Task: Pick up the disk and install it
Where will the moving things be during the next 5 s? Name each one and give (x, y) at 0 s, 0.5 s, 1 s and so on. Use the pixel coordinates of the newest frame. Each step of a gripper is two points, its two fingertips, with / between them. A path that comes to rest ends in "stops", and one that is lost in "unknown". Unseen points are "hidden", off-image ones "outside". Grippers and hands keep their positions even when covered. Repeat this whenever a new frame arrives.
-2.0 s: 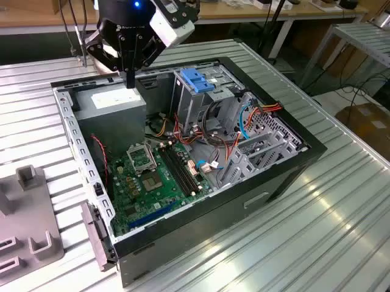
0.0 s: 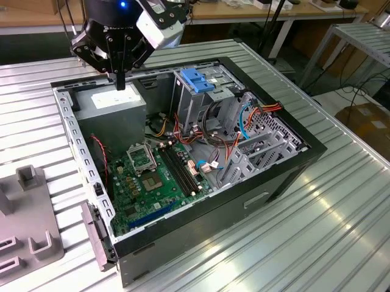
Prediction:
gripper: (122, 89)/(122, 89) (120, 90)/(120, 90) (118, 90)/(118, 90) (116, 90)/(115, 90) (113, 91)/(113, 91) (111, 91)/(111, 91) (109, 92)/(109, 92) (107, 92)/(107, 92) (105, 93)/(105, 93) stops

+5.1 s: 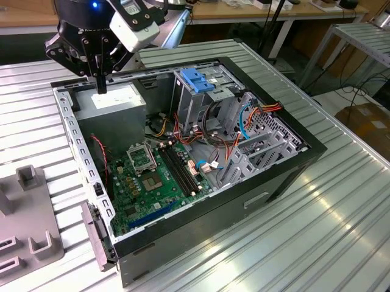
gripper: (103, 93)/(103, 93) (102, 93)/(102, 93) (101, 94)/(100, 94) (99, 94)/(99, 94) (97, 94)/(97, 94) (96, 95)/(96, 95) (94, 95)/(94, 95) (93, 95)/(93, 95) (91, 96)/(91, 96) (88, 96)/(88, 96) (85, 97)/(85, 97)

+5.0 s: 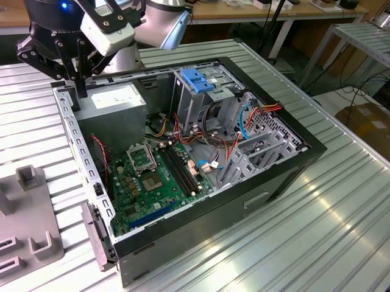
gripper: (85, 97)/(85, 97) (82, 97)/(82, 97) (81, 98)/(81, 98) (79, 98)/(78, 98) (77, 98)/(77, 98) (76, 99)/(76, 99) (75, 99)/(75, 99) (72, 100)/(72, 100) (69, 100)/(68, 100) (65, 101)/(65, 101) (53, 103)/(53, 103)

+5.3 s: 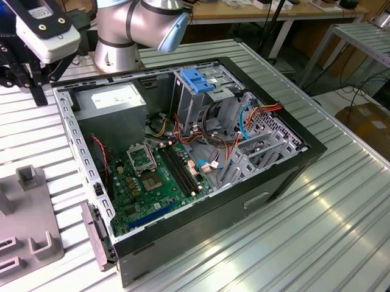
gripper: (46, 105)/(46, 105) (36, 107)/(36, 107) (22, 110)/(22, 110) (7, 113)/(7, 113) outside outside outside outside outside outside outside

